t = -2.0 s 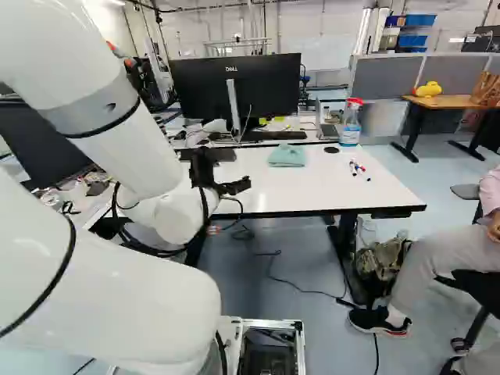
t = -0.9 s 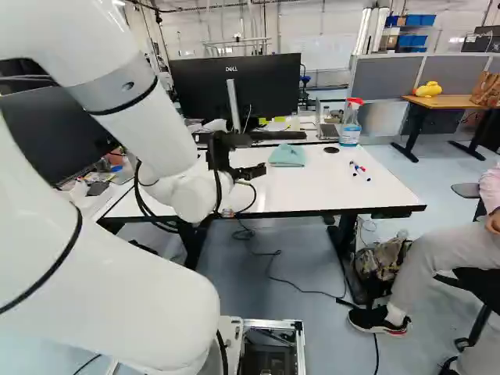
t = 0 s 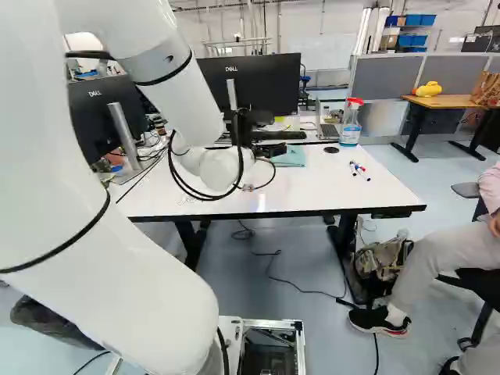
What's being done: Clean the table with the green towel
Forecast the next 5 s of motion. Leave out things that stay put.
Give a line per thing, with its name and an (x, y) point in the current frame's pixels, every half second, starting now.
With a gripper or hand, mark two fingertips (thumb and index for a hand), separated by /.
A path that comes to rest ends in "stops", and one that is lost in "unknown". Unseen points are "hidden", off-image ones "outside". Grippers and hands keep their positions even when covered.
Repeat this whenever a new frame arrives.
robot gripper: (259, 160)/(273, 157) (270, 154)/(284, 152) (275, 150)/(291, 148) (276, 148)/(292, 147) (276, 147)/(293, 147) (276, 148)/(294, 148) (277, 152)/(295, 152) (277, 155)/(295, 155) (280, 155)/(293, 155) (283, 155)/(290, 155) (284, 151)/(289, 151)

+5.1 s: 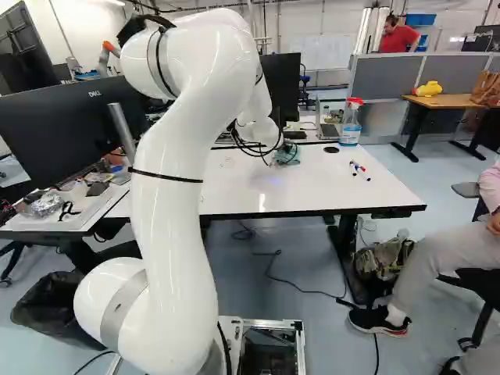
green towel: (286, 154) (280, 149) (270, 145) (259, 141) (248, 142) (238, 144) (229, 146) (225, 152) (226, 158) (228, 162) (229, 164)
robot gripper: (284, 150)/(289, 150) (277, 145)/(283, 145) (266, 140)/(272, 140) (256, 137)/(262, 137) (245, 138)/(251, 138) (235, 139)/(241, 139) (226, 141)/(231, 141) (222, 148)/(228, 147) (223, 155)/(228, 154) (224, 159)/(229, 158) (225, 161)/(230, 160)

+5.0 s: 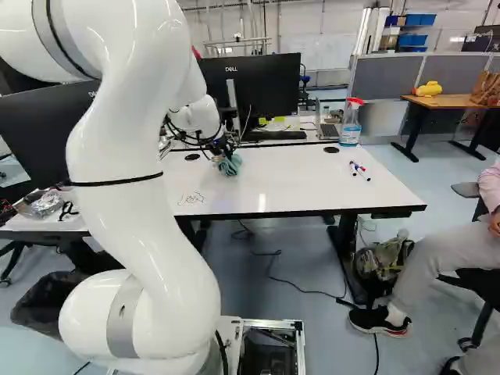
green towel: (229, 164) (229, 163) (229, 163) (229, 163) (230, 162) (229, 160) (227, 158) (221, 158) (212, 160) (210, 163) (217, 165)
robot gripper: (225, 161)/(230, 160) (226, 160)/(231, 159) (227, 162)/(233, 161) (227, 162)/(233, 161) (229, 161)/(234, 160) (227, 159)/(232, 158) (224, 156)/(230, 156) (217, 156)/(223, 156) (208, 158)/(214, 158) (207, 162)/(213, 161) (215, 163)/(221, 162)

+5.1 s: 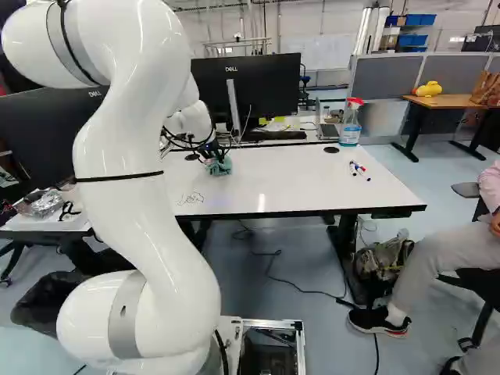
green towel: (219, 165) (228, 165) (233, 163) (231, 161) (225, 162) (219, 163) (218, 163) (222, 164) (225, 164) (235, 165) (243, 165)
robot gripper: (217, 163)/(223, 162) (227, 163)/(233, 162) (233, 160)/(238, 159) (230, 159)/(235, 159) (223, 161)/(228, 160) (216, 162)/(221, 161) (215, 162)/(221, 161) (219, 160)/(225, 159) (223, 159)/(228, 158) (232, 159)/(238, 158) (241, 159)/(246, 158)
hand on the left: (498, 226)/(498, 236) (498, 226)/(498, 236) (498, 226)/(498, 236) (498, 226)/(498, 236) (498, 226)/(498, 236) (498, 226)/(498, 236) (498, 225)/(497, 236) (498, 224)/(496, 235) (498, 223)/(495, 235) (498, 221)/(494, 234) (494, 215)/(488, 229)

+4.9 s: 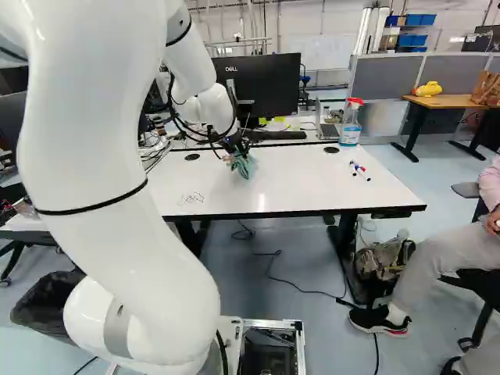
green towel: (242, 165) (246, 166) (246, 166) (238, 159) (228, 157) (218, 160) (208, 166) (205, 168) (199, 175) (196, 182) (192, 189)
silver game controller: (498, 223) (484, 209) (462, 186) (463, 183) (469, 188) (473, 192) (477, 196) (477, 198) stops
robot gripper: (240, 159)/(245, 158) (244, 159)/(249, 159) (244, 159)/(249, 159) (235, 153)/(241, 152) (224, 150)/(229, 149) (214, 154)/(219, 152) (205, 159)/(210, 158) (202, 162)/(207, 160) (196, 168)/(202, 166) (193, 176)/(198, 174) (189, 184)/(195, 182)
hand on the left: (498, 220)/(494, 234) (480, 198)/(466, 209) (457, 176)/(447, 186) (459, 173)/(447, 184) (464, 177)/(453, 188) (469, 181)/(457, 192) (474, 185)/(460, 195) stops
hand on the right: outside (497, 211)/(486, 222) (475, 185)/(460, 197) (477, 184)/(463, 194) (482, 187)/(469, 199) (485, 190)/(473, 204) (488, 194)/(477, 209) (489, 196)/(477, 210) (488, 198)/(475, 212) stops

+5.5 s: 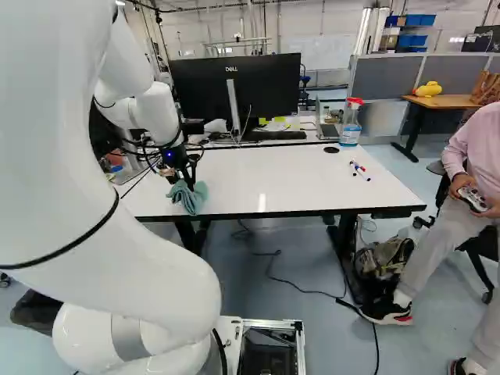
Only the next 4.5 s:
green towel: (188, 196) (190, 198) (194, 197) (198, 196) (201, 194) (197, 190) (190, 189) (179, 192) (175, 198) (180, 202)
robot gripper: (186, 191)/(192, 190) (188, 195)/(195, 193) (193, 194)/(200, 192) (198, 193)/(205, 191) (201, 191)/(207, 190) (195, 187)/(201, 185) (186, 185)/(192, 184) (175, 188)/(181, 187) (171, 195)/(178, 193) (178, 199)/(184, 198)

